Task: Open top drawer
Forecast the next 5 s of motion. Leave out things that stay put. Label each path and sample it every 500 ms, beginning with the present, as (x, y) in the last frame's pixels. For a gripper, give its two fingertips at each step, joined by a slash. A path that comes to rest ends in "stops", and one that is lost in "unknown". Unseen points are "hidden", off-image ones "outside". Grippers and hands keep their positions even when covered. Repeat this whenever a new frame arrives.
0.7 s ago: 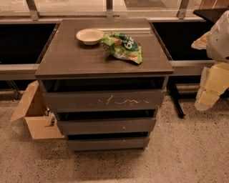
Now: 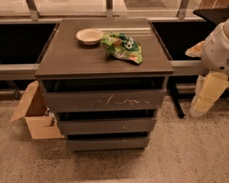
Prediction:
robot gripper with yellow fingers: (186, 54)/(195, 114) (172, 69)/(184, 124) (164, 79)/(177, 130) (159, 85)/(172, 132) (152, 87)/(165, 130) (144, 88)/(158, 127) (141, 86)/(153, 123) (139, 86)/(150, 120) (136, 86)/(146, 118) (134, 87)/(140, 113) (135, 91)/(137, 107)

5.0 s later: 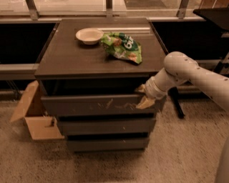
grey drawer with scratched front: (104, 99) (104, 102) (104, 104) (104, 105) (104, 105) (104, 105) (104, 108) (104, 112) (104, 114) stops
robot gripper with yellow fingers: (135, 91)/(137, 107) (135, 97)/(137, 109) (135, 100)/(137, 110) (134, 101)/(137, 110) (133, 99)/(140, 118) (132, 97)/(144, 130) (132, 103)/(143, 130) (133, 112)/(138, 126) (135, 117)/(137, 126) (135, 118)/(137, 128) (135, 118)/(138, 128)

